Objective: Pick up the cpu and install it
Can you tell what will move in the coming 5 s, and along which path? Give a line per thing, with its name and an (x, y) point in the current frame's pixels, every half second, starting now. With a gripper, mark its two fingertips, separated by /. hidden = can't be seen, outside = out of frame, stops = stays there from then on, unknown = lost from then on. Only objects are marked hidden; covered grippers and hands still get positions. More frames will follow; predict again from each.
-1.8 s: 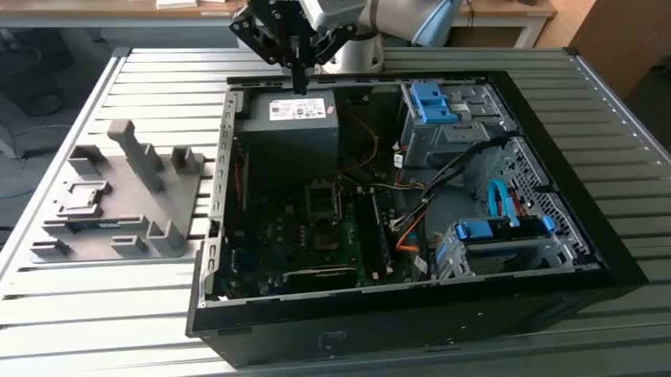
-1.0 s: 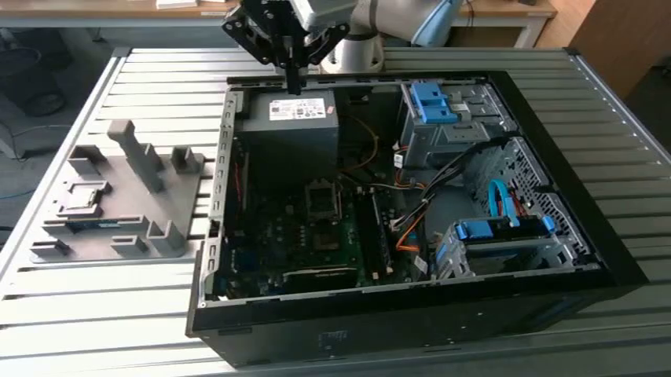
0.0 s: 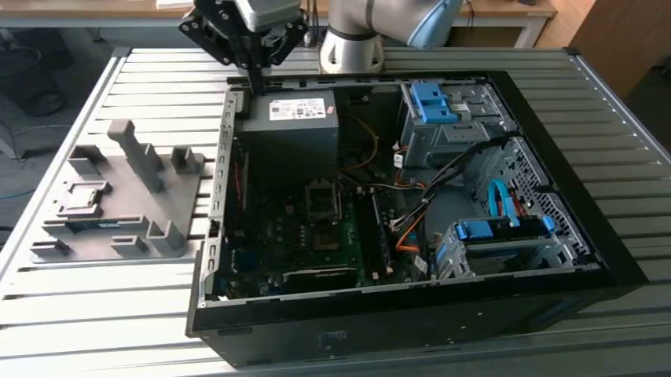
gripper: (263, 94)/(263, 94) (252, 95)/(252, 95) (244, 95)/(244, 95) (234, 95)/(234, 95) (223, 96)/(222, 96) (215, 96)/(215, 96) (209, 97)/(209, 97) (203, 98)/(203, 98) (196, 98)/(196, 98) (188, 99)/(188, 99) (181, 101)/(180, 101)

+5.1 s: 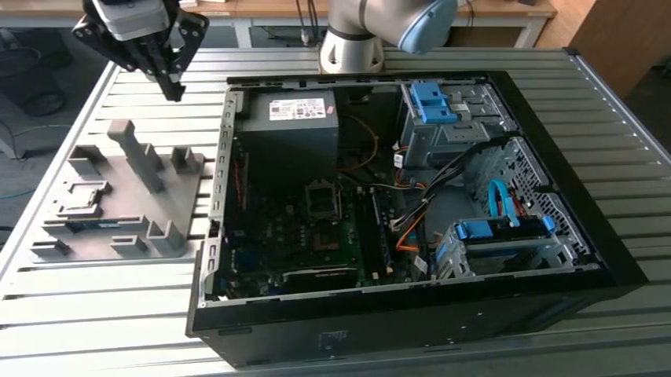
gripper: (179, 101)/(179, 101) (168, 102)/(168, 102) (158, 103)/(158, 103) (148, 104)/(148, 104) (138, 104)/(138, 104) (129, 105)/(129, 105) (120, 105)/(120, 105) (110, 106)/(110, 106) (100, 106)/(100, 106) (92, 107)/(91, 107) (84, 107)/(84, 107)

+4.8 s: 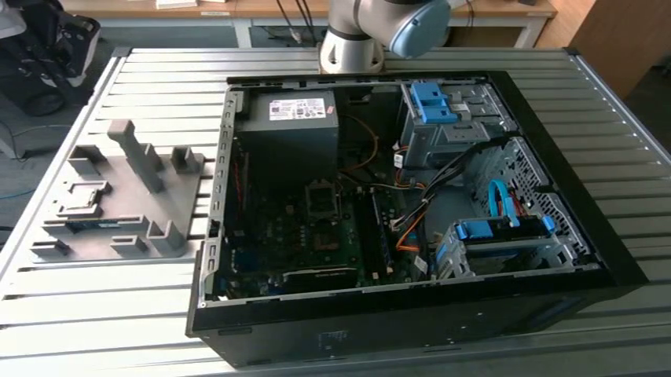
gripper: (87, 107)/(87, 107) (80, 108)/(80, 108) (72, 108)/(72, 108) (63, 109)/(63, 109) (54, 109)/(54, 109) (49, 110)/(49, 110) (49, 110)/(49, 110) (47, 110)/(47, 110) stops

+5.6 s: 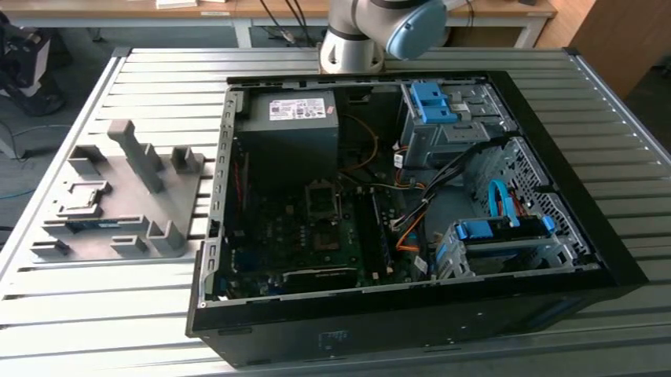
gripper: (45, 117)/(45, 117) (44, 118)/(44, 118) (43, 119)/(43, 119) (41, 121)/(41, 121) (38, 121)/(38, 121) (36, 122)/(35, 122) (33, 123)/(33, 123) (31, 124)/(31, 124) (28, 124)/(27, 124) stops

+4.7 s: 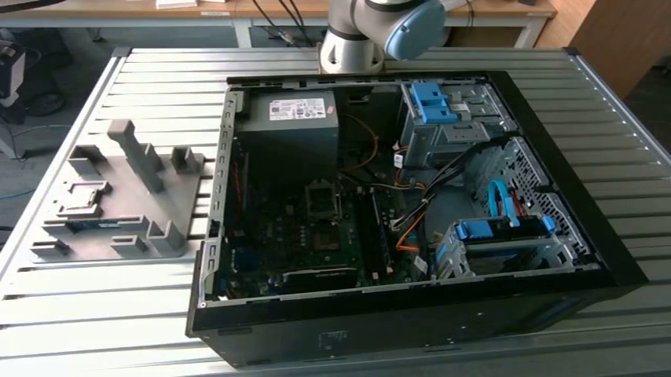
gripper: (25, 127)/(25, 127) (25, 129)/(25, 129) (25, 131)/(25, 131) (24, 132)/(24, 132) (24, 133)/(23, 133) (23, 134)/(23, 134) (22, 135)/(22, 135) (21, 137)/(21, 137) stops

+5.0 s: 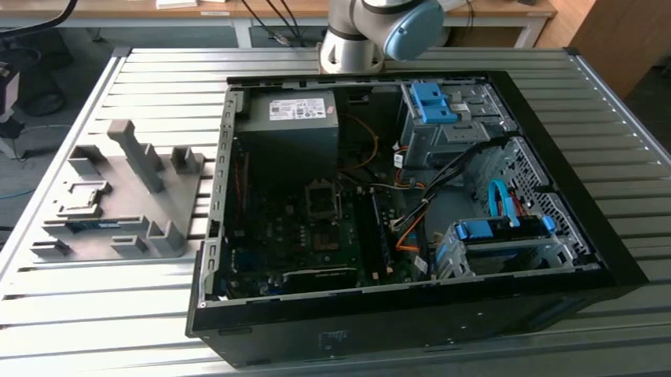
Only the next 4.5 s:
gripper: (21, 141)/(21, 141) (21, 142)/(21, 142) (21, 143)/(21, 143) (22, 144)/(21, 144) (22, 146)/(22, 146) (25, 149)/(25, 149) (28, 152)/(27, 152) (29, 154)/(29, 154) (31, 156)/(31, 156) (33, 158)/(33, 158)

